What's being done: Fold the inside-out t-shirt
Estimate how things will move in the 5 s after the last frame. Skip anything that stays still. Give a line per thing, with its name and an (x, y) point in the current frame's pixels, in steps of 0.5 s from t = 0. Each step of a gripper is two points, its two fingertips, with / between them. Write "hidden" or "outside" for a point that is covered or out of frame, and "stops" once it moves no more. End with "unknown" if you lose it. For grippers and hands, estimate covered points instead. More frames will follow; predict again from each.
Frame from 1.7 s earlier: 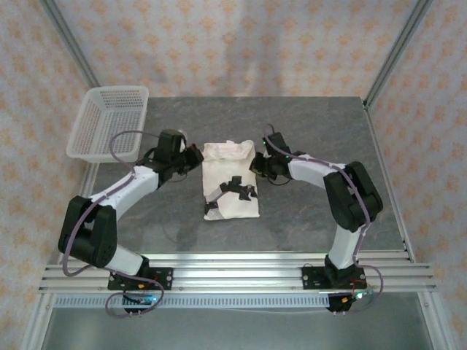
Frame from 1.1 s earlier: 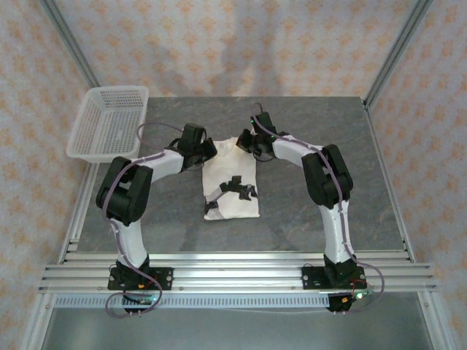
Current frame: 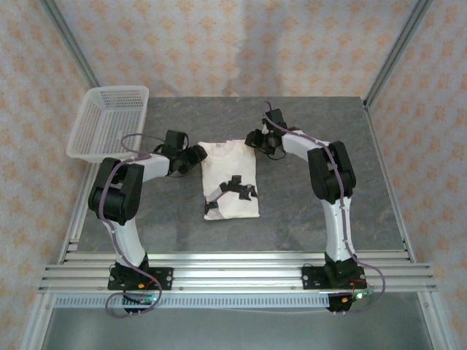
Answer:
white t-shirt with black print: (230, 180) (230, 180) (225, 153) (217, 120) (216, 147) (214, 179) (216, 178) (217, 176) (219, 175) (221, 174) (239, 172)
robot's left gripper: (193, 163)/(204, 155) (209, 153)/(217, 146) (218, 149)/(219, 148) (205, 95)/(206, 95) (199, 178)/(200, 178) (191, 168)/(191, 168) (199, 162)/(200, 162) (182, 147)/(195, 141) (190, 165)/(197, 162) (186, 162)/(197, 157) (200, 178)/(209, 174)
robot's right gripper: (248, 143)/(256, 146) (241, 144)/(248, 147) (234, 148)/(234, 148) (236, 104)/(237, 104) (237, 178)/(237, 178) (231, 162)/(231, 162) (236, 166)/(237, 166) (252, 152)/(263, 157) (232, 174)/(241, 176) (237, 159)/(249, 163) (260, 180)/(270, 187)

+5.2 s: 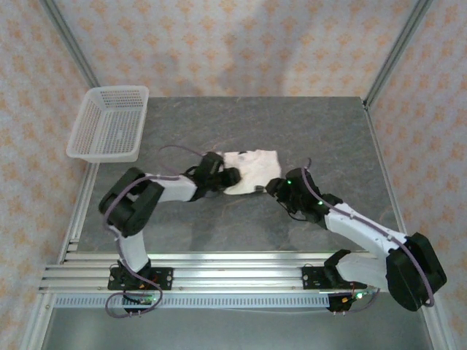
white t-shirt with black print: (250, 171) (306, 166) (306, 166) (308, 155) (311, 138) (317, 126) (333, 117) (344, 114) stops
robot's left gripper: (230, 179)/(239, 176) (276, 166)/(288, 164) (227, 137)/(241, 139) (189, 171)/(205, 179) (188, 179)/(204, 186) (185, 178)/(201, 183) (179, 179)/(196, 184) (154, 181)/(182, 178) (125, 177)/(154, 170) (118, 180)/(144, 172) (138, 163)/(163, 159)
robot's right gripper: (269, 186)/(279, 195) (307, 179)/(311, 197) (299, 177)/(300, 193) (309, 158)/(307, 167) (313, 141)/(312, 148) (317, 128)/(317, 130) (336, 121)/(336, 123) (339, 120)/(340, 135) (344, 143)/(360, 162) (322, 165)/(345, 175) (318, 160)/(342, 167)

